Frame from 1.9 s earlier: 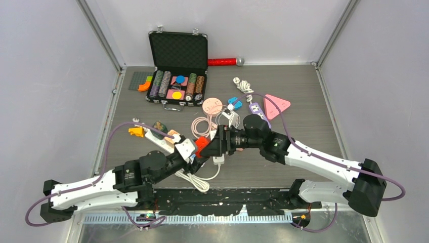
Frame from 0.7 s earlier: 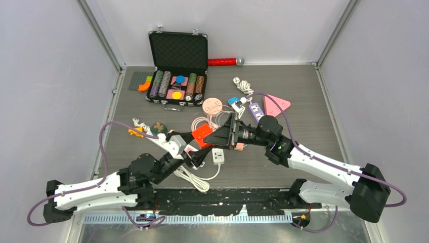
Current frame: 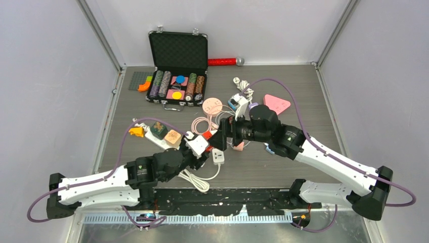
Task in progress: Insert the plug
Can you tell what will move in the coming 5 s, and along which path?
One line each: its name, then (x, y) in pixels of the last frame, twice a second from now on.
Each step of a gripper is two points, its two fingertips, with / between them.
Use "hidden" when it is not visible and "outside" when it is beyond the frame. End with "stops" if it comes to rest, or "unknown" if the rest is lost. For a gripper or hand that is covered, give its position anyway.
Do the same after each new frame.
red cube plug adapter: (208, 140) (214, 144) (214, 146) (202, 146) (193, 146) (186, 146) stops
robot's left gripper: (200, 140)/(209, 150) (203, 141)/(212, 152) (195, 136)/(212, 153) (157, 133)/(180, 141) (147, 133)/(171, 139) stops
robot's right gripper: (207, 142)/(220, 134) (203, 150)/(215, 141) (205, 149)/(215, 141) (194, 151)/(204, 142) (183, 149)/(192, 138) (183, 151)/(191, 140) (183, 153)/(191, 142) (183, 152)/(191, 142) (184, 153)/(192, 142) stops

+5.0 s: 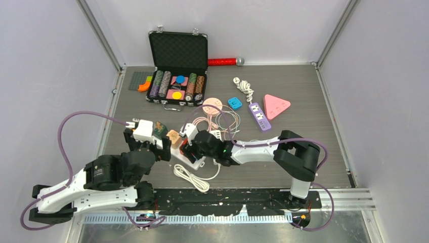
small pink charger plug: hidden hidden hidden (239, 145) (239, 145) (239, 145) (239, 145) (227, 129) (216, 119) stops
robot's left gripper: (148, 135)/(172, 140) (148, 135)/(172, 140) (155, 136)/(178, 141) (174, 138)/(195, 144) (203, 132)/(219, 136) (224, 118)/(238, 122) (228, 125)/(232, 126) (230, 112)/(231, 112) (225, 102)/(225, 102) (219, 102)/(220, 102) (218, 102)/(218, 102)
robot's right gripper: (185, 155)/(193, 144) (183, 154)/(190, 144) (194, 148)/(208, 136) (232, 126)/(241, 125) (246, 136)/(254, 137) (248, 136)/(256, 137) (249, 136)/(257, 137) (239, 135)/(250, 135) (225, 138)/(239, 134) (215, 135)/(228, 129) (212, 127)/(219, 124)

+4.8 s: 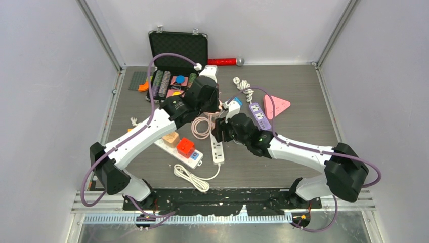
robot's left gripper: (218, 102)/(219, 102) (217, 102)/(218, 102) (216, 102)/(216, 102) (207, 112)/(212, 113) (196, 123)/(206, 124) (192, 126)/(203, 127) (189, 125)/(202, 126) (186, 126)/(200, 127) (184, 125)/(198, 126) stops
robot's right gripper: (213, 131)/(223, 127) (212, 125)/(218, 123) (213, 125)/(217, 123) (214, 127)/(220, 126) (213, 135)/(218, 133) (212, 138)/(218, 137) (212, 138)/(218, 138) stops

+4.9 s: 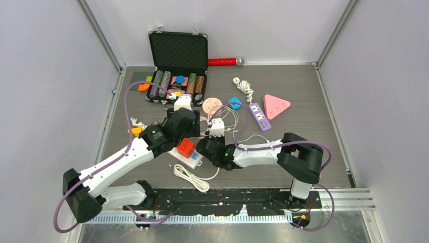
small blue charger plug: hidden hidden hidden hidden hidden hidden (272, 147) (268, 146) (257, 144) (247, 142) hidden
robot's left gripper: (182, 125)/(197, 125) (180, 123)/(196, 124) (178, 122)/(195, 122) (182, 122)/(199, 123) (222, 121)/(238, 127) (249, 131)/(255, 138) (245, 137)/(251, 144) (244, 139)/(244, 139) (236, 135)/(236, 135) (235, 138)/(235, 138) (233, 140)/(234, 140)
robot's right gripper: (211, 141)/(217, 140) (206, 138)/(212, 137) (206, 146)/(220, 142) (222, 139)/(238, 135) (259, 132)/(273, 135) (273, 136)/(284, 141) (273, 137)/(285, 142) (269, 138)/(282, 143) (257, 142)/(269, 144) (242, 143)/(256, 141) (239, 144)/(250, 142)

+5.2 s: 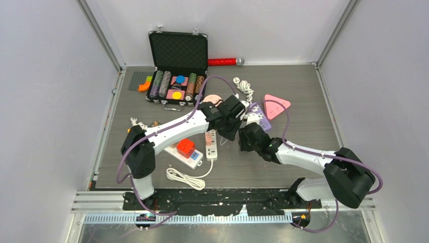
robot's left gripper: (233, 139)/(234, 140) (230, 137)/(230, 137) (205, 139)/(206, 139) (196, 138)/(196, 139) (192, 135)/(192, 135) stops
robot's right gripper: (240, 143)/(247, 141) (236, 141)/(242, 140) (217, 147)/(223, 146) (208, 147)/(214, 145) stops

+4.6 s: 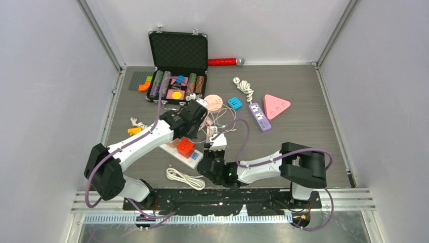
robot's left gripper: (191, 132)/(191, 133) (190, 132)/(190, 132) (189, 132)/(190, 132) (189, 131)/(190, 131) (189, 130)/(190, 130) (187, 126)/(199, 131) (193, 128)/(203, 134) (202, 140)/(209, 149) (206, 152)/(208, 158) (206, 154)/(207, 155) (204, 153)/(204, 153)
robot's right gripper: (207, 144)/(213, 144) (207, 143)/(213, 143) (207, 142)/(213, 142) (208, 141)/(214, 141) (207, 140)/(214, 140) (208, 137)/(215, 136) (210, 145)/(214, 141) (207, 158)/(208, 152) (208, 160)/(208, 154) (206, 164)/(209, 147) (208, 166)/(209, 150)

